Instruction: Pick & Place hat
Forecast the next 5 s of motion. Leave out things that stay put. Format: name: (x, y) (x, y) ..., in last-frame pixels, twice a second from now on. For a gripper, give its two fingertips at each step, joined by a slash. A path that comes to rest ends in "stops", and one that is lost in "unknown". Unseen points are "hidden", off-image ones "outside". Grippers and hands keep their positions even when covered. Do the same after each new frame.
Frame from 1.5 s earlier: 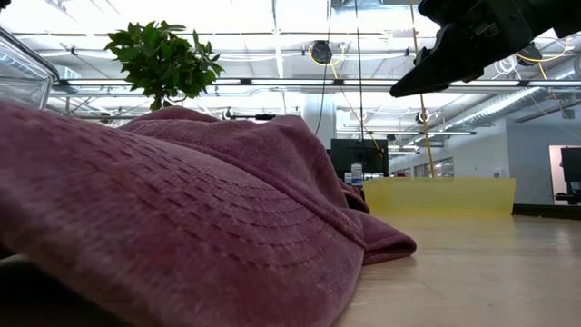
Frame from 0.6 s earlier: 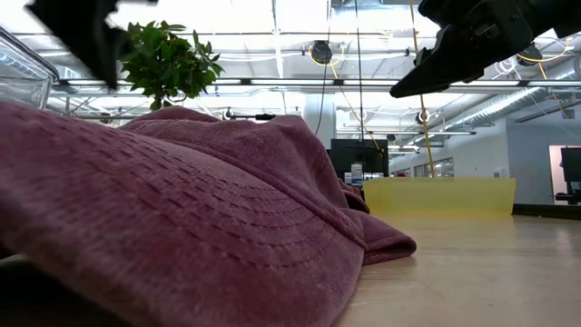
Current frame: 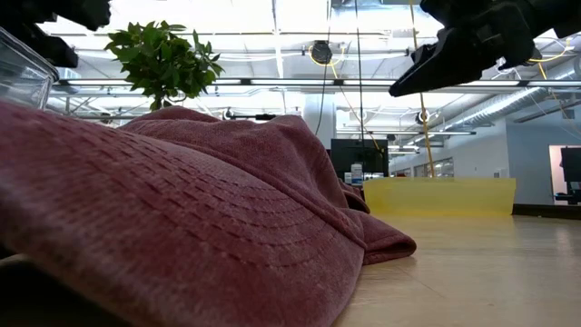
left gripper: (71, 66)/(77, 62) (61, 92)/(71, 91) (52, 118)/(65, 120) (50, 119)/(62, 121) (65, 136)/(78, 137) (73, 145)/(86, 145) (75, 118)/(85, 115) outside outside outside outside
right gripper: (389, 91)/(393, 95) (379, 92)/(382, 96) (368, 93)/(372, 97) (365, 88)/(369, 92) (373, 82)/(376, 86) (376, 79)/(379, 84) (375, 78)/(378, 83) (377, 83)/(380, 87) (380, 91)/(384, 95) (381, 88)/(385, 92) (382, 86)/(386, 91)

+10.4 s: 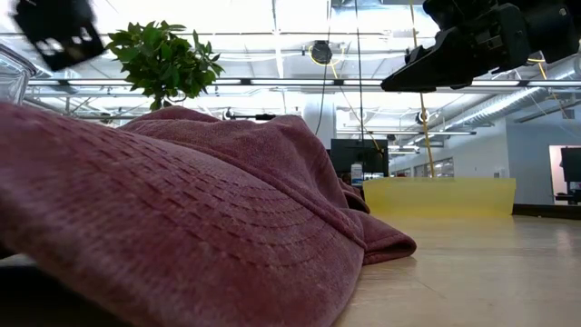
maroon baseball cap: (186, 213) (186, 213) (186, 213) (186, 213) (186, 213) (186, 213) (186, 213) (186, 213) (186, 213) (186, 213) (197, 208)
left gripper: outside (102, 159)/(120, 159) (74, 144)/(100, 144) (47, 129)/(80, 129) (94, 101)/(120, 100) (191, 64)/(200, 62) (190, 25)/(194, 25) (175, 10)/(180, 10) (172, 14)/(177, 14) stops
right gripper: (381, 84)/(385, 89) (382, 86)/(386, 91) (382, 86)/(385, 90) (381, 85)/(385, 89) (378, 80)/(382, 85) (373, 73)/(377, 78) (334, 76)/(338, 82) (262, 65)/(255, 97) (241, 93)/(238, 123) (250, 109)/(245, 138) (255, 135)/(256, 150)

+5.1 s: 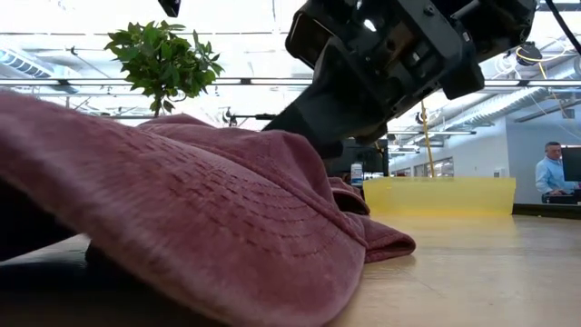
maroon baseball cap: (200, 207) (282, 185) (365, 163) (383, 144) (401, 125) (414, 126) (423, 141) (432, 155) (429, 160) (411, 165) (416, 163)
right gripper: (256, 141)/(258, 153) (318, 111)/(317, 116) (379, 82)/(376, 80) (397, 81)/(394, 80) (415, 81)/(412, 79) (426, 95)/(423, 94) (432, 120)/(428, 118) (436, 140)/(432, 138) (431, 145)/(427, 143) (428, 146)/(424, 144) (426, 134)/(421, 133)

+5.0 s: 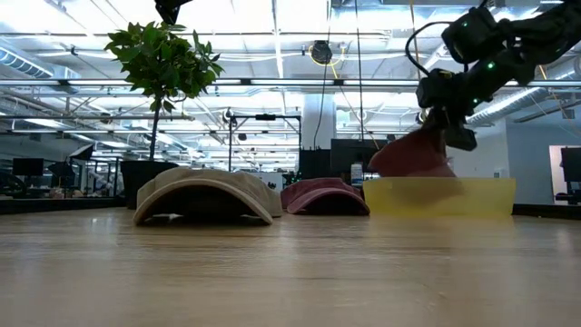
maroon baseball cap: (416, 163) (414, 167) (417, 175) (421, 183) (424, 191) (426, 196) stops
left gripper: (169, 25)/(174, 25) (169, 25)/(174, 25) (169, 25)/(174, 25) (169, 24)/(174, 24) (169, 24)/(174, 24) (169, 27)/(174, 27) (178, 33)/(183, 33) (184, 19)/(190, 19) (185, 18)/(190, 18) (187, 19)/(193, 19) (190, 19)/(195, 19)
right gripper: (426, 134)/(421, 133) (434, 148)/(429, 146) (426, 157)/(422, 155) (418, 166)/(414, 164) (410, 175)/(406, 174) (410, 182)/(397, 176) (389, 158)/(383, 134) (357, 131)/(354, 127) (340, 161)/(333, 156) (335, 171)/(326, 167) (330, 182)/(320, 177)

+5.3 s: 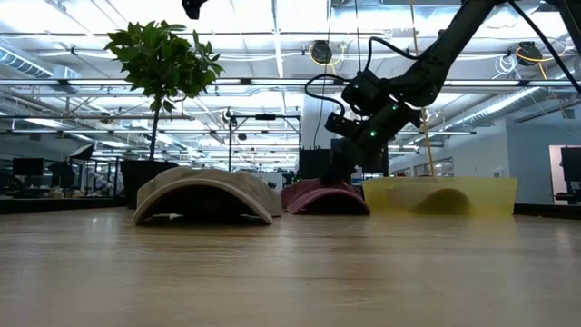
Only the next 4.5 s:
maroon baseball cap: (324, 196) (326, 198) (320, 170) (369, 118) (402, 153) (419, 184) stops
right gripper: (327, 188)/(316, 183) (327, 193)/(322, 191) (319, 160)/(314, 158) (369, 111)/(365, 109) (402, 142)/(398, 140) (411, 170)/(406, 168) (414, 171)/(408, 169) (416, 172)/(409, 169) (412, 173)/(399, 169) (402, 151)/(393, 147)

